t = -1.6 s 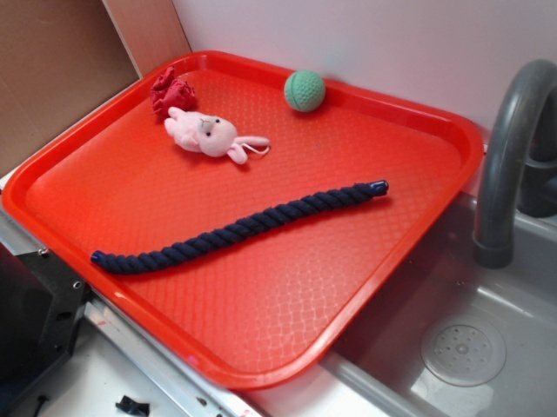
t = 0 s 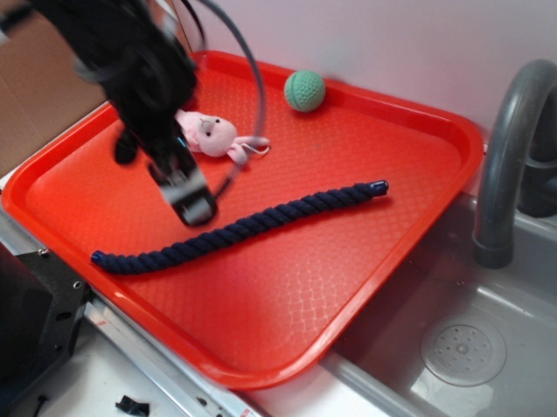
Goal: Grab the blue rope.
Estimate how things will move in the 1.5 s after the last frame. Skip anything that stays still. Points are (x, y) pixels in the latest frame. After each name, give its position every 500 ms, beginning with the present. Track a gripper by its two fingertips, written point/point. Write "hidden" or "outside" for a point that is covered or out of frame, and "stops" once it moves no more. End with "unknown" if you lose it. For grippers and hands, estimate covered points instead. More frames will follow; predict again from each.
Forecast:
blue rope: (241, 230) (241, 230) (233, 222) (211, 202)
robot's right gripper: (182, 151)/(204, 198) (249, 215)/(264, 262) (268, 223)/(279, 255) (233, 221)/(240, 237)

